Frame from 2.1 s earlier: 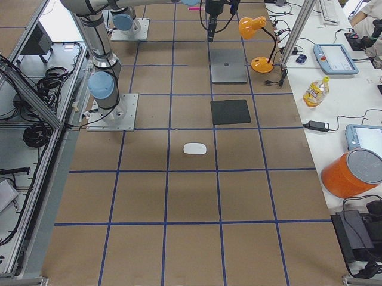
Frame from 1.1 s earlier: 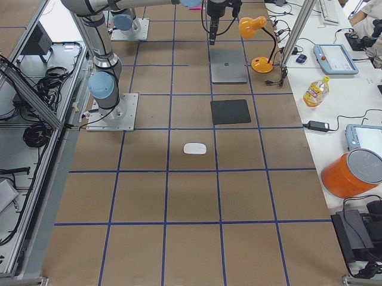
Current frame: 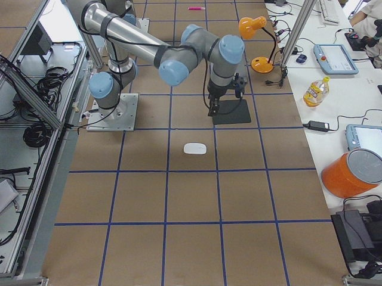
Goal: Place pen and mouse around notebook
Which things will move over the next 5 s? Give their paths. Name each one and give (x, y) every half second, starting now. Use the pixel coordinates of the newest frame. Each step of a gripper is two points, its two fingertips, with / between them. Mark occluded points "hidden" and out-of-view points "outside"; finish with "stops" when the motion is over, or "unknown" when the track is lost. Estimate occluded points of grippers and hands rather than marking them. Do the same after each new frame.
white computer mouse: (195, 148) (195, 148) (195, 148) (195, 148) (202, 142) (217, 127) (232, 111) (235, 106) (233, 106) stops
robot's left gripper: outside outside outside outside/(197, 0) (199, 0)/(200, 6) (200, 4)/(200, 10) (200, 6)/(200, 10) (199, 7)/(200, 10) (199, 9)/(200, 10) (200, 5)/(200, 6) (205, 3)/(205, 4)
robot's right gripper: (211, 100)/(210, 116) (202, 136)/(201, 151) (195, 142)/(194, 157) (194, 143)/(193, 156) (196, 143)/(195, 153) (218, 119)/(220, 129) (232, 105)/(234, 113) (233, 101)/(234, 109) (231, 102)/(233, 110) (230, 104)/(231, 112) (230, 101)/(231, 113)

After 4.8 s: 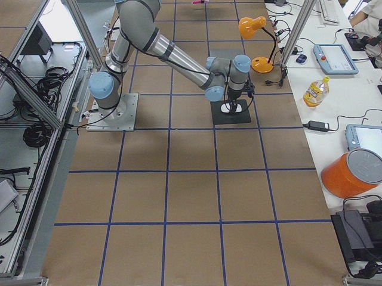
pink pen: (200, 2) (203, 12) (205, 22) (208, 32) (205, 42) (202, 49) (199, 55) (197, 61) (198, 64) stops
robot's left gripper: (203, 2)/(203, 3) (209, 7)/(210, 8) (212, 16)/(213, 16) (209, 29)/(211, 30) (205, 42)/(207, 42) (200, 51)/(202, 51) (195, 57)/(198, 57) (197, 59)/(199, 59) (196, 61)/(200, 61) (194, 53)/(207, 55) (201, 35)/(211, 40)
robot's right gripper: (230, 102)/(231, 113) (230, 94)/(231, 106) (229, 57)/(229, 69) (222, 26)/(221, 37) (215, 27)/(215, 39) (215, 30)/(215, 42) stops

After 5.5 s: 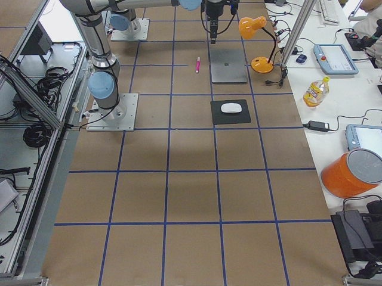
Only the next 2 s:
robot's left gripper: (204, 13)/(209, 21) outside/(203, 5) outside outside outside

